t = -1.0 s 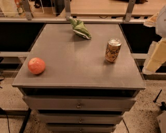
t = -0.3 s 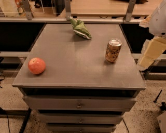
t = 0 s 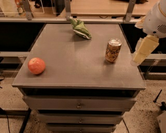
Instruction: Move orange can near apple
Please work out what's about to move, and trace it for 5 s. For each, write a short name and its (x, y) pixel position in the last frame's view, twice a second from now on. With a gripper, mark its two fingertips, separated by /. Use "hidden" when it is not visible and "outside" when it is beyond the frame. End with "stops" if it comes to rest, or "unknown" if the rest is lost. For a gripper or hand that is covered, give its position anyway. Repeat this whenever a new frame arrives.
orange soda can: (113, 50) (113, 50) (113, 50) (113, 50) (113, 50) (113, 50) (112, 51) (107, 52) (103, 52) (90, 54) (81, 53)
robot gripper: (134, 64)/(135, 26) (129, 60)/(132, 27) (124, 57)/(128, 29) (118, 56)/(123, 32) (115, 56)/(119, 35) (113, 52)/(114, 42) (112, 51)/(113, 43) (108, 52)/(109, 43) (104, 53)/(104, 44) (92, 55)/(91, 44) (83, 54)/(81, 44)

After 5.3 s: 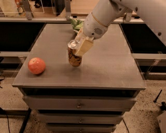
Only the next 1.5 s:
orange soda can: (75, 53) (67, 56) (61, 59) (57, 61)
robot gripper: (77, 54)/(74, 44) (69, 58)/(66, 47) (63, 60)/(60, 49) (59, 61)/(56, 50)

